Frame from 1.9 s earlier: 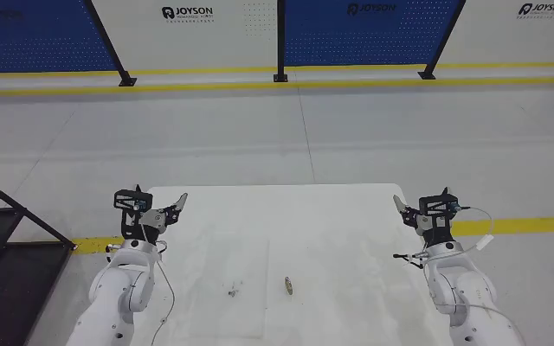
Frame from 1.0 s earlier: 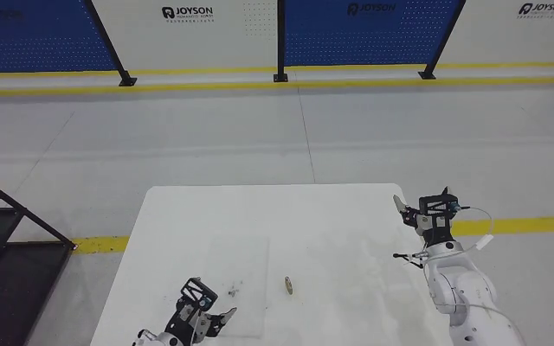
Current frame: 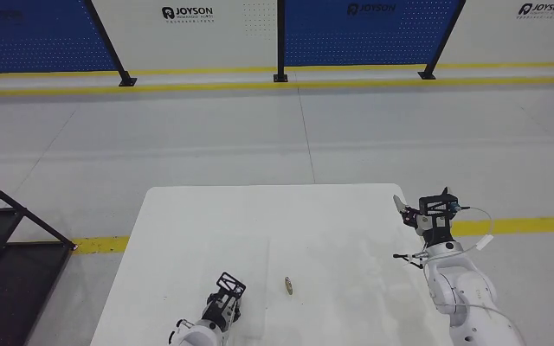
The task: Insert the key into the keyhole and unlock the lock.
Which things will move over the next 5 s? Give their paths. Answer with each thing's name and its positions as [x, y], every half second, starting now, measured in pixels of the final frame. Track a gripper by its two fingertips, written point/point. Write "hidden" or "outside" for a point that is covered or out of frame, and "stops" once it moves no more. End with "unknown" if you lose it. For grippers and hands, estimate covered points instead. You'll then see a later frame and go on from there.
robot's left gripper: [226, 286]/[243, 298] [232, 289]/[238, 293] [233, 289]/[233, 289] [235, 275]/[236, 275] [213, 271]/[213, 272] stops
robot's right gripper: [392, 197]/[447, 190] [392, 197]/[447, 190] [392, 197]/[447, 190] [390, 199]/[446, 191] [335, 266]/[376, 236] [291, 318]/[322, 275] [276, 310]/[310, 270] [276, 306]/[309, 268] [273, 299]/[300, 270] [284, 283]/[285, 281] [285, 269]/[285, 268]

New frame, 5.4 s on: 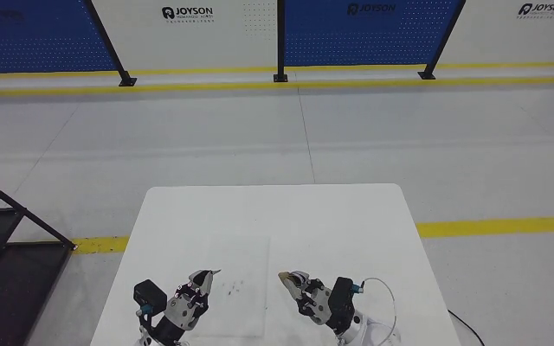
small silver key: [215, 272] [223, 267] [234, 266] [245, 267] [255, 267] [261, 266] [263, 266] [259, 262] [254, 257] [256, 257] [262, 259]
brass padlock: [292, 278] [293, 269] [284, 259] [282, 261] [281, 261] [282, 261] [281, 259] [285, 255] [291, 251] [292, 248] [287, 248]
robot's left gripper: [213, 271]/[213, 272] [219, 267]/[220, 267] [226, 265]/[226, 265] [236, 266]/[236, 266] [249, 266]/[249, 266] [253, 263]/[253, 264] [256, 262]/[256, 262] [250, 258]/[250, 259] [246, 252]/[246, 252] [251, 258]/[251, 258] [254, 258]/[254, 259]
robot's right gripper: [285, 276]/[285, 275] [286, 266]/[286, 265] [278, 255]/[278, 254] [276, 257]/[276, 257] [276, 257]/[276, 257] [276, 257]/[276, 257] [276, 257]/[276, 256] [283, 250]/[283, 249] [284, 244]/[284, 244] [289, 240]/[289, 240] [282, 242]/[282, 242]

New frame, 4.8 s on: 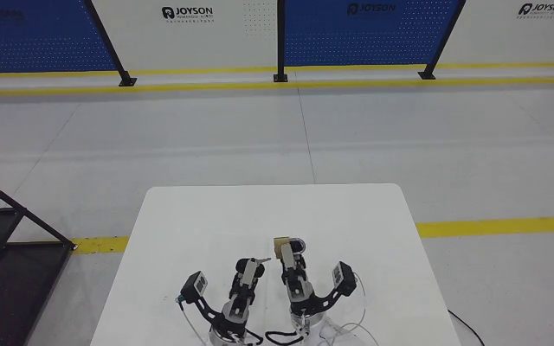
brass padlock: [288, 247] [286, 249] [284, 250] [282, 251] [280, 252] [278, 253] [278, 253] [281, 255] [284, 260] [282, 261] [276, 263]
robot's left gripper: [254, 259]/[254, 259] [252, 257]/[252, 257] [252, 256]/[252, 256] [253, 256]/[253, 256] [252, 256]/[252, 257] [252, 255]/[252, 256] [253, 251]/[253, 258] [245, 249]/[245, 275] [249, 261]/[249, 277] [254, 266]/[254, 276] [253, 271]/[253, 271]
robot's right gripper: [283, 242]/[284, 241] [281, 244]/[281, 243] [278, 246]/[278, 245] [277, 245]/[278, 245] [276, 246]/[276, 246] [272, 248]/[272, 247] [272, 248]/[272, 248] [276, 249]/[277, 248] [281, 255]/[281, 255] [273, 258]/[273, 257] [270, 259]/[270, 258]

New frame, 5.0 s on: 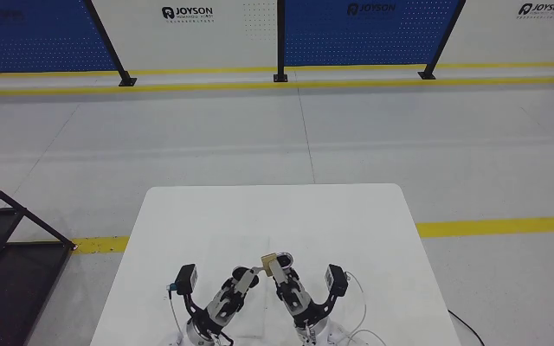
brass padlock: [276, 263] [273, 266] [272, 266] [272, 266] [271, 266] [271, 266] [270, 265] [268, 265] [271, 264] [271, 263] [261, 257]
robot's left gripper: [253, 271]/[253, 271] [255, 272]/[255, 272] [254, 272]/[254, 272] [252, 271]/[253, 274] [254, 273]/[254, 274] [254, 272]/[254, 273] [255, 275]/[256, 276] [257, 274]/[258, 275] [256, 270]/[256, 270] [255, 270]/[256, 270] [204, 256]/[241, 288]
robot's right gripper: [270, 259]/[270, 258] [267, 262]/[267, 261] [266, 262]/[266, 262] [266, 262]/[266, 262] [266, 262]/[266, 262] [264, 262]/[264, 262] [264, 263]/[264, 262] [262, 263]/[262, 262] [262, 262]/[262, 262] [262, 262]/[262, 261] [261, 251]/[261, 250]

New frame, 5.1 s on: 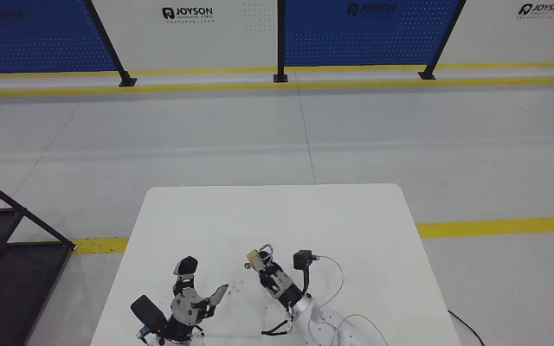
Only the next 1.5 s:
small silver key: [249, 264] [232, 285] [238, 287] [242, 286]
brass padlock: [259, 256] [237, 276] [245, 277] [250, 277]
robot's left gripper: [188, 257]/[228, 289] [165, 258]/[211, 283] stops
robot's right gripper: [251, 256]/[252, 255] [230, 278]/[234, 276] [220, 293]/[253, 271] [248, 294]/[276, 261]

